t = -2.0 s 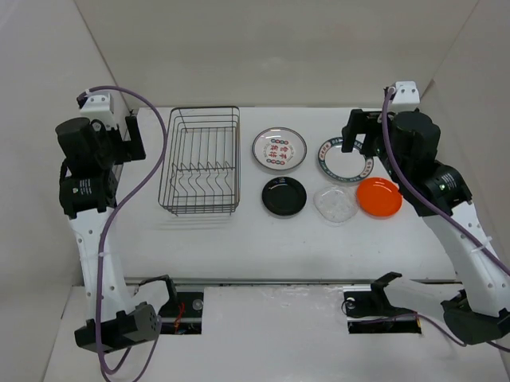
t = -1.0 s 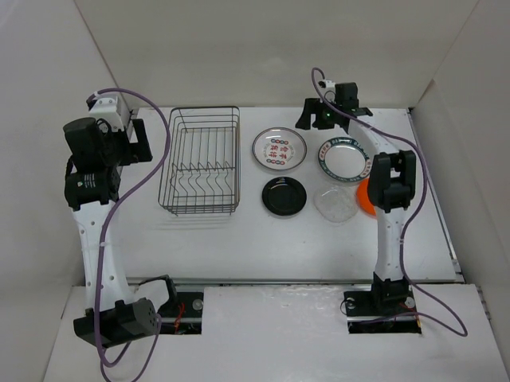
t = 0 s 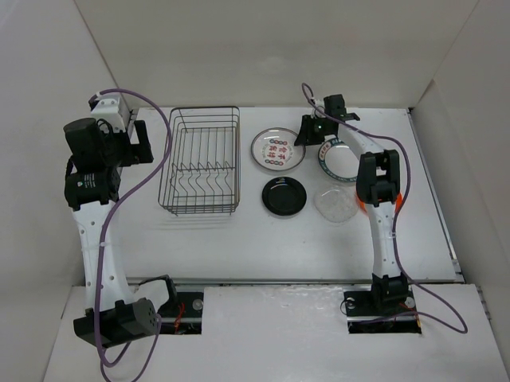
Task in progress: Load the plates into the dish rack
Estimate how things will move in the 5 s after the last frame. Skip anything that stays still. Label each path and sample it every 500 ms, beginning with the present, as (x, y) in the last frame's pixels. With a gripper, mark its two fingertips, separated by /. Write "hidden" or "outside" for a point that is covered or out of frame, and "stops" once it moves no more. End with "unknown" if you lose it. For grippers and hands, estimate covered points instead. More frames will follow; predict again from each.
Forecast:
white plate with red characters: (277, 149) (285, 142) (280, 116) (264, 118) (263, 121) (236, 136) (177, 158) (167, 164) (172, 167) stops
robot's left gripper: (112, 145)/(148, 144) (118, 145)/(152, 144) (171, 109)/(198, 118) (229, 121)/(247, 131) (239, 124)/(240, 124) (206, 133)/(208, 134) (152, 164)/(154, 164) (154, 164)/(156, 164) (158, 167)/(166, 167) (155, 154)/(187, 156) (167, 138)/(200, 143)
robot's right gripper: (295, 145)/(300, 145) (299, 146)/(299, 146) (324, 88)/(324, 88) (292, 107)/(292, 107) (289, 108)/(289, 108) (278, 114)/(295, 107) (292, 121)/(314, 119) (295, 125)/(317, 122) (306, 124)/(329, 123) (373, 131)/(394, 139) (360, 151)/(372, 157)

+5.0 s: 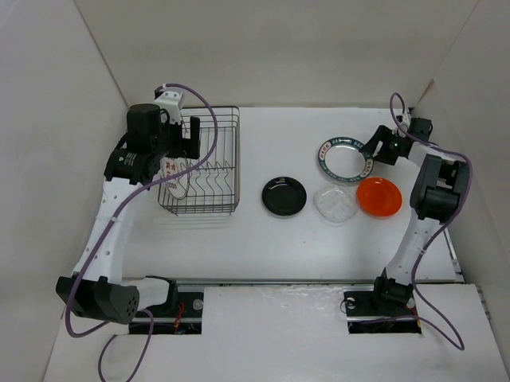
white plate with green rim: (345, 159) (341, 158) (333, 147) (312, 113) (295, 121) (278, 125) (253, 132) (207, 150) (185, 161) (182, 161) (182, 166)
robot's left gripper: (166, 137)/(199, 142) (170, 138)/(202, 144) (186, 128)/(214, 134) (240, 116)/(259, 125) (251, 115)/(266, 125) (254, 121)/(268, 129) (255, 130)/(257, 131) (180, 129)/(183, 129) (175, 160)/(178, 160) (171, 157)/(174, 157) (174, 160)/(177, 160)
robot's right gripper: (360, 150)/(373, 158) (363, 158)/(366, 160) (359, 156)/(359, 156) (335, 115)/(335, 115) (323, 119)/(323, 119) (310, 119)/(310, 119) (289, 124)/(295, 124) (295, 126)/(308, 127) (297, 135)/(311, 136) stops

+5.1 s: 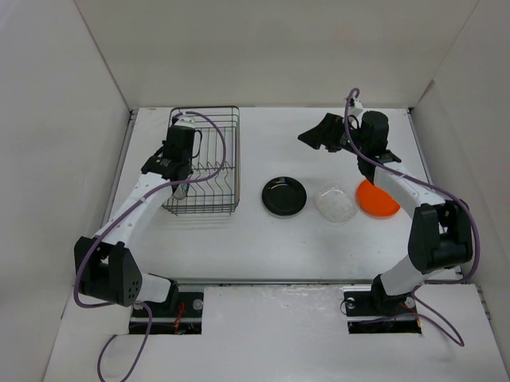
black plate: (284, 196) (284, 196) (284, 196) (284, 196) (284, 196) (284, 195) (282, 155) (276, 145) (272, 149) (227, 142) (199, 154)
robot's left gripper: (174, 163)/(177, 164) (168, 154)/(192, 156) (162, 110)/(198, 113) (168, 117)/(203, 121) (169, 117)/(203, 121) (191, 120)/(222, 126) (229, 113)/(252, 124) (242, 126)/(263, 137) (258, 138)/(259, 139) (204, 130)/(206, 130) (182, 145)/(184, 145)
robot's right gripper: (299, 136)/(313, 137) (302, 155)/(316, 152) (300, 173)/(309, 170) (295, 182)/(302, 180) (295, 188)/(296, 187) (299, 184)/(299, 184) (303, 134)/(303, 134) (296, 135)/(296, 135) (285, 137)/(297, 132) (289, 134)/(309, 132) (289, 145)/(310, 142)

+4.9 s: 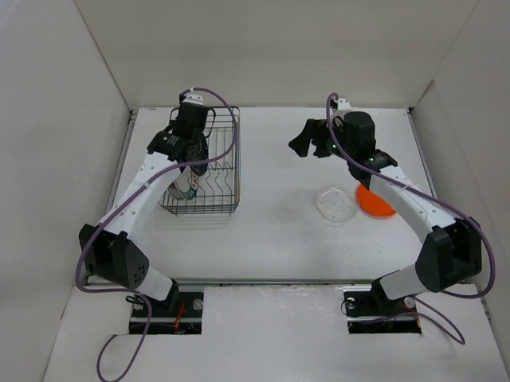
black plate: (199, 153) (198, 161) (206, 173) stops
clear glass plate: (335, 203) (335, 203) (335, 203) (335, 203) (335, 203) (332, 203) (320, 196) (287, 169) (261, 162) (256, 152) (213, 143)
robot's left gripper: (185, 146)/(186, 146) (184, 153)/(186, 153) (184, 156)/(204, 157) (195, 132)/(225, 138) (201, 138)/(230, 146) (202, 138)/(231, 146) (202, 138)/(231, 146) (220, 138)/(244, 148) (229, 134)/(251, 144) (248, 145)/(249, 146) (203, 137)/(206, 137)
robot's right gripper: (289, 143)/(310, 141) (290, 146)/(311, 143) (314, 151)/(337, 149) (331, 176)/(349, 175) (328, 184)/(345, 182) (332, 188)/(342, 187) (338, 189)/(338, 189) (302, 154)/(302, 154) (282, 151)/(282, 151) (275, 141)/(275, 141) (275, 144)/(300, 142)

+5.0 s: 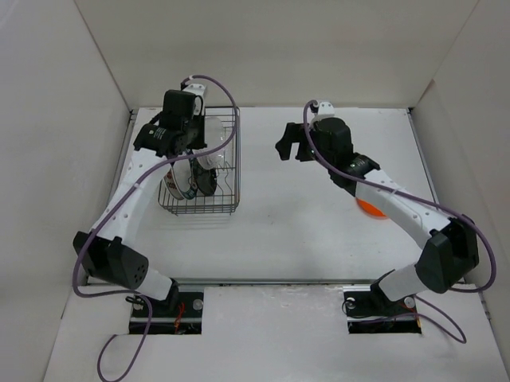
clear glass plate: (211, 142) (197, 149) (204, 156) (206, 161) (213, 173) stops
orange plate: (379, 197) (379, 197) (379, 197) (379, 197) (379, 197) (379, 197) (379, 197) (372, 190) (367, 184) (335, 160) (312, 148)
robot's left gripper: (199, 138)/(202, 138) (187, 142)/(190, 143) (195, 150)/(198, 150) (197, 155)/(200, 155) (196, 156)/(213, 157) (198, 148)/(228, 152) (208, 147)/(236, 154) (211, 136)/(238, 144) (213, 136)/(240, 144) (257, 118)/(274, 128) (278, 141)/(290, 150)
robot's right gripper: (276, 145)/(301, 142) (292, 153)/(319, 151) (304, 156)/(331, 156) (313, 151)/(340, 152) (318, 152)/(345, 153) (380, 181)/(403, 197) (381, 201)/(397, 216) (384, 201)/(392, 208) (386, 194)/(386, 194) (363, 157)/(363, 157) (332, 146)/(332, 146)

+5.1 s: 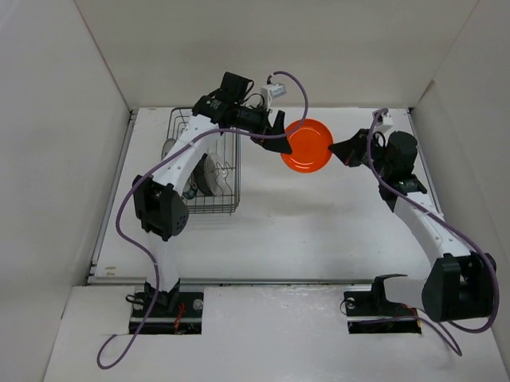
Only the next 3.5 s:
orange plate: (307, 146) (279, 141) (240, 140) (214, 153) (217, 158) (221, 167) (223, 174) (223, 174)
robot's left gripper: (280, 142)/(292, 152) (285, 146)/(286, 147) (214, 136)/(217, 136) (205, 149)/(207, 150) (210, 158)/(212, 158) (211, 162)/(218, 163) (200, 135)/(231, 137) (121, 94)/(163, 85)
robot's right gripper: (329, 145)/(329, 145) (315, 145)/(330, 143) (323, 150)/(343, 156) (324, 155)/(344, 160) (330, 153)/(350, 159) (331, 153)/(351, 159) (329, 152)/(350, 156) (374, 118)/(409, 120)

